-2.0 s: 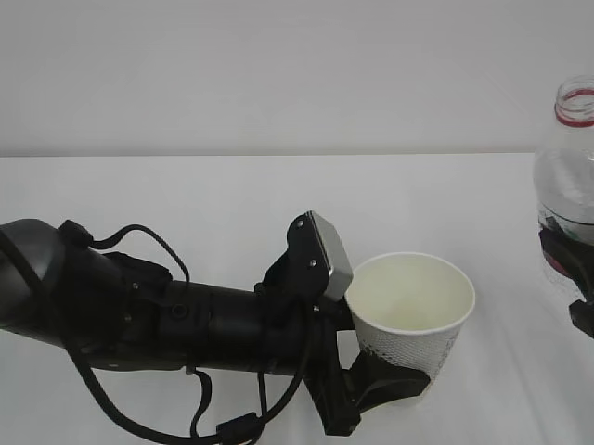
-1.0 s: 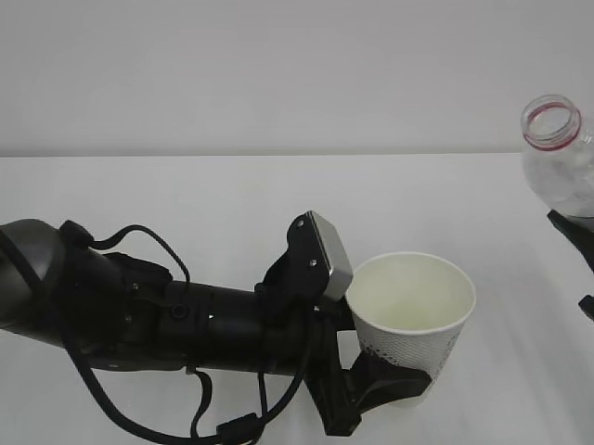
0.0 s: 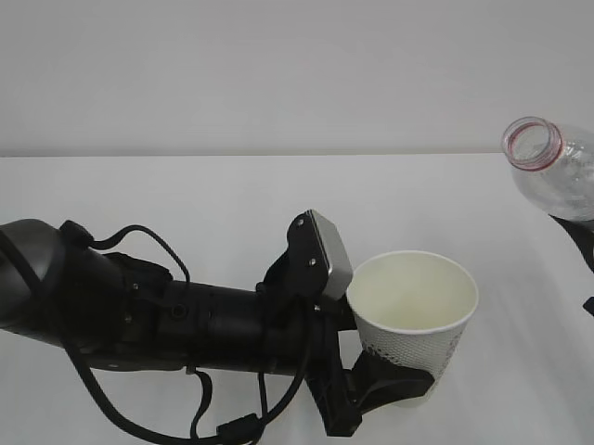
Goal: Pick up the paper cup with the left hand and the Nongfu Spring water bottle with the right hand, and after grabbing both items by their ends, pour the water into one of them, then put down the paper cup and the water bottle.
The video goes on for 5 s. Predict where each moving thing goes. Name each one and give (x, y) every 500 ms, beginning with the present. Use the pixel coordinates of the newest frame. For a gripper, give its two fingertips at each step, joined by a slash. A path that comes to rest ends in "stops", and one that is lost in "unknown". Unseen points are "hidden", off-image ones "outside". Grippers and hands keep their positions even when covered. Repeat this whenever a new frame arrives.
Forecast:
white paper cup: (412, 323) (412, 323) (412, 323) (413, 324) (415, 328) (414, 331) (411, 332) (409, 333) (412, 334) stops
clear plastic water bottle: (571, 176) (570, 176) (569, 176) (568, 177) (566, 180) (565, 183) (564, 187) (563, 190) (563, 192) stops
robot's left gripper: (398, 326)/(424, 378) (398, 326)/(424, 379) (398, 326)/(424, 379) (398, 326)/(424, 379) (403, 332)/(428, 388) (403, 333)/(427, 388) (396, 336)/(421, 390) (393, 337)/(417, 390) (400, 336)/(424, 390) stops
robot's right gripper: (561, 214)/outside (562, 214)/outside (561, 209)/outside (556, 207)/(592, 160) stops

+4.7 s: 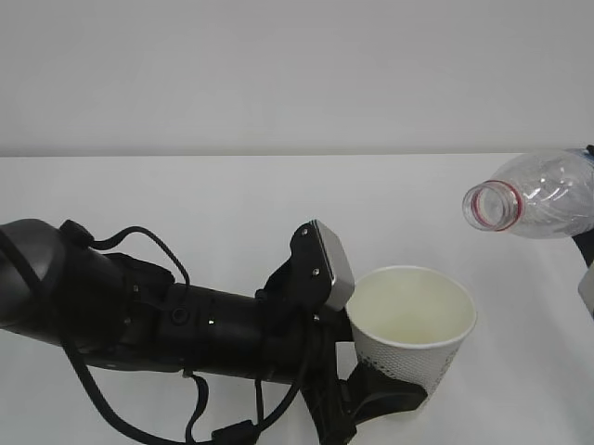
robot's right gripper: (563, 207)/(592, 157) (564, 207)/(592, 157) (564, 207)/(591, 157) (565, 207)/(590, 156) (565, 205)/(590, 155) (566, 195)/(592, 144) (566, 192)/(592, 141) stops

